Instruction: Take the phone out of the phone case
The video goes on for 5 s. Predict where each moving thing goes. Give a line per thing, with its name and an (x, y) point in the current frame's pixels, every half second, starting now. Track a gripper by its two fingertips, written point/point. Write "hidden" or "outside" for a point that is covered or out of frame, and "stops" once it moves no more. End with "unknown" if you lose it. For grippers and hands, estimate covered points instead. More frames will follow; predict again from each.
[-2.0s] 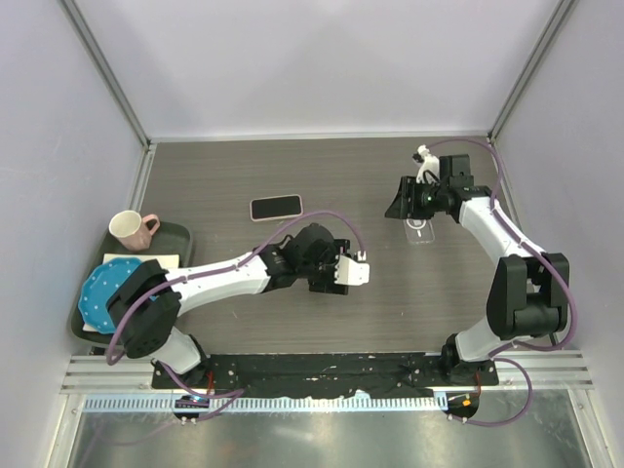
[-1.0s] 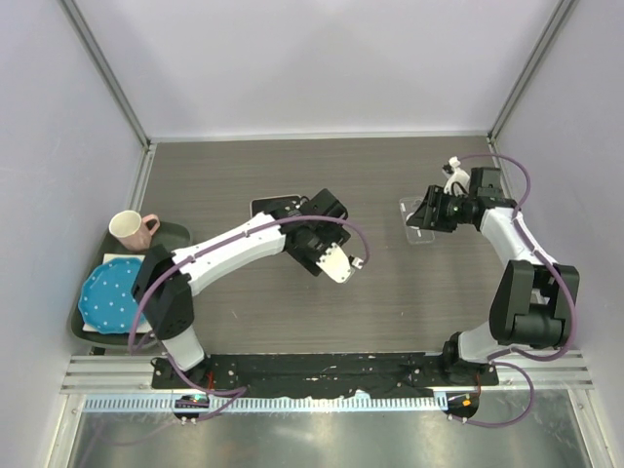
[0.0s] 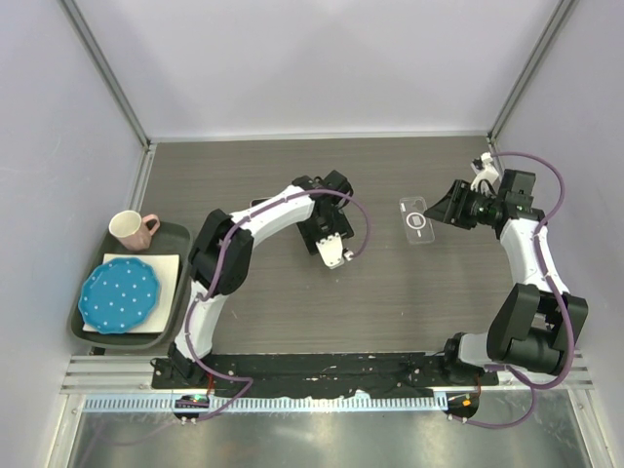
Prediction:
robot's left gripper: (336, 223)/(314, 234) (334, 232)/(312, 242) (335, 235)/(313, 244) (336, 235)/(313, 244) (337, 235)/(314, 244) (344, 232)/(315, 244) (326, 215)/(298, 230) (337, 177)/(316, 203) (296, 224)/(303, 253) (311, 234)/(327, 255) (316, 239)/(334, 257)

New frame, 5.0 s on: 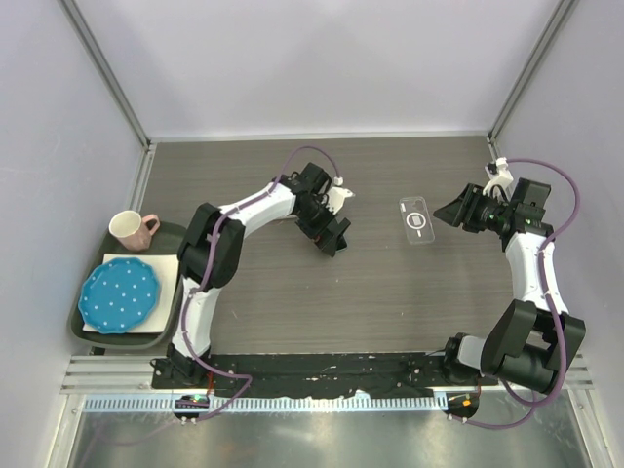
robot's left gripper: (317, 237)/(335, 255) (320, 225)/(337, 244) (321, 217)/(338, 237) (283, 173)/(299, 199) (255, 177)/(269, 203) (245, 181)/(256, 208) (247, 186)/(256, 214) (265, 188)/(273, 215) (272, 196)/(278, 222) (274, 200)/(278, 219) (277, 209)/(279, 218)

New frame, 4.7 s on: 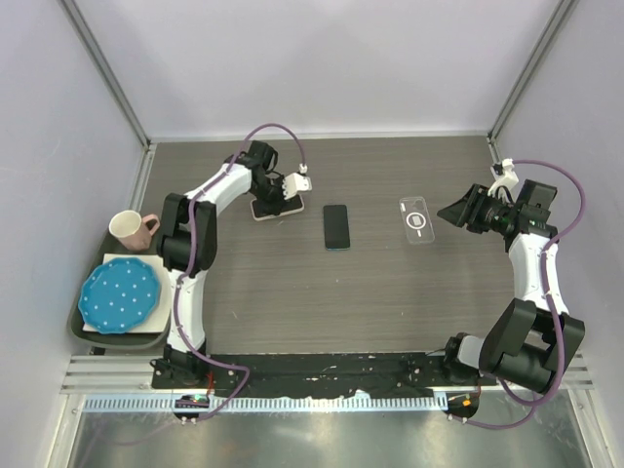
phone in pale pink case: (277, 207) (277, 206) (278, 206) (278, 207) (279, 208) (280, 213) (282, 224) (283, 237) (284, 246) (283, 255) (283, 257)
robot's left gripper: (278, 211)/(279, 214) (273, 201)/(278, 223) (272, 194)/(278, 216) (272, 201)/(277, 223) (272, 203)/(276, 221) (273, 205)/(277, 222) (277, 217)/(280, 235) (276, 230)/(279, 248) (277, 237)/(280, 256) (276, 245)/(278, 266) (278, 248)/(278, 270)
robot's right gripper: (440, 214)/(450, 216) (440, 214)/(450, 216) (440, 214)/(450, 216) (440, 214)/(450, 216) (440, 214)/(450, 216) (436, 214)/(446, 216) (401, 219)/(412, 217) (361, 238)/(370, 235) (339, 246)/(348, 243) (328, 259)/(336, 256) (317, 259)/(325, 260)

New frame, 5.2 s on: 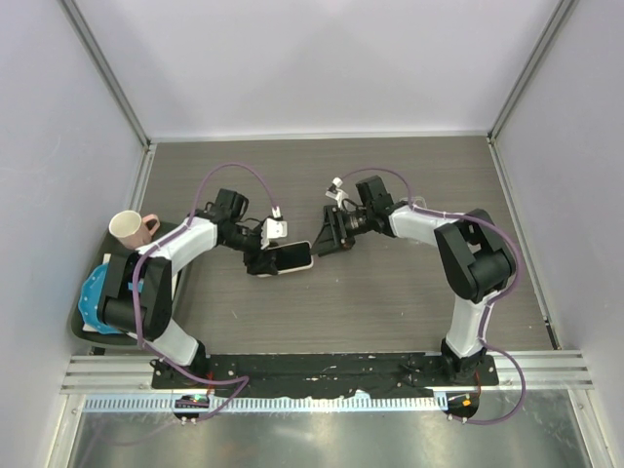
phone in pale pink case: (284, 258) (286, 257) (288, 256) (290, 260) (298, 272) (306, 272) (306, 269) (308, 264) (307, 265) stops
robot's left gripper: (278, 250)/(278, 271) (280, 247)/(280, 269) (283, 247)/(283, 270) (282, 249)/(283, 272) (277, 239)/(280, 267) (284, 250)/(281, 276) (289, 248)/(289, 271) (289, 266)/(288, 271) (288, 269)/(288, 272) stops
robot's right gripper: (311, 254)/(318, 255) (305, 257)/(312, 258) (303, 251)/(305, 252) (306, 256)/(308, 257) (313, 262)/(315, 261) (324, 258)/(326, 256) (318, 261)/(319, 258) (319, 257)/(321, 253) (320, 263)/(321, 255) (319, 274)/(319, 260) (317, 273)/(318, 259)

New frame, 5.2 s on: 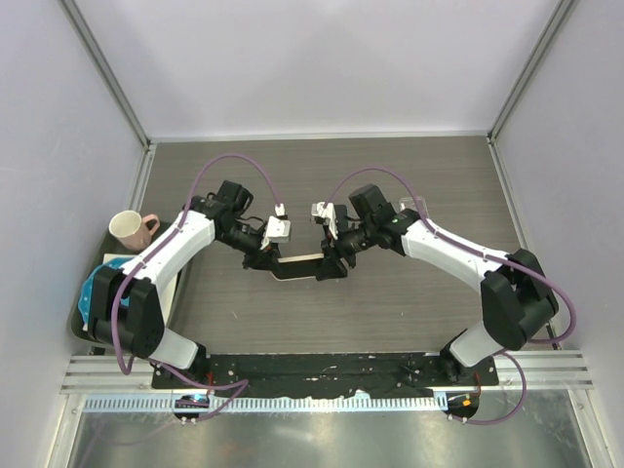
phone in pale pink case: (302, 266) (301, 265) (301, 267) (305, 267) (312, 261) (320, 253) (328, 244) (330, 241) (334, 241) (337, 244) (337, 247)
robot's left gripper: (284, 267)/(283, 270) (284, 266)/(283, 270) (284, 267)/(284, 271) (289, 264)/(286, 276) (287, 245)/(284, 270) (291, 220)/(286, 239) (296, 224)/(290, 244) (298, 231)/(294, 244) (284, 205)/(277, 237) (279, 228)/(279, 260) (273, 210)/(285, 243)
robot's right gripper: (318, 277)/(319, 264) (315, 275)/(317, 261) (315, 276)/(315, 269) (314, 275)/(314, 271) (325, 262)/(325, 259) (331, 264)/(331, 261) (338, 255)/(338, 252) (340, 250)/(341, 246) (346, 247)/(347, 243) (352, 256)/(353, 251) (352, 254)/(353, 249)

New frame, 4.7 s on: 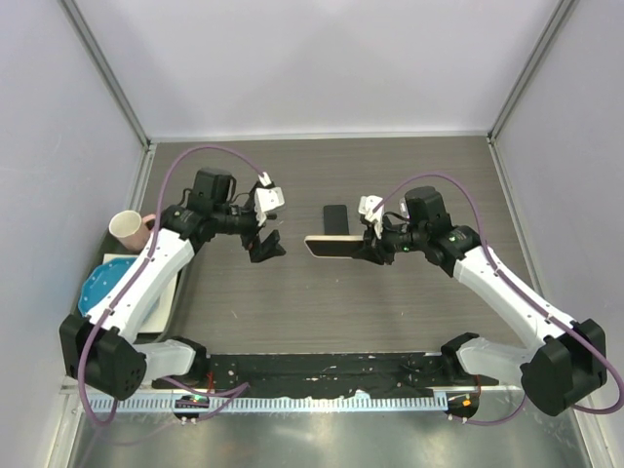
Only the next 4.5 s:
phone in pale pink case: (338, 247) (336, 248) (335, 252) (335, 251) (334, 255) (332, 260) (333, 264) (336, 268) (338, 272) (340, 277)
robot's left gripper: (278, 218)/(286, 251) (280, 209)/(292, 240) (295, 221)/(298, 252) (301, 236)/(299, 261) (303, 251)/(302, 260) (300, 262)/(300, 263) (299, 270)/(299, 270) (306, 282)/(305, 283) (307, 287)/(307, 288) (310, 295)/(310, 296)
robot's right gripper: (353, 254)/(354, 250) (351, 255)/(352, 250) (351, 260)/(351, 255) (350, 258)/(351, 253) (349, 260)/(350, 255) (349, 264)/(348, 259) (348, 262)/(347, 257) (353, 268)/(352, 262) (354, 271)/(353, 265) (356, 277)/(355, 270)

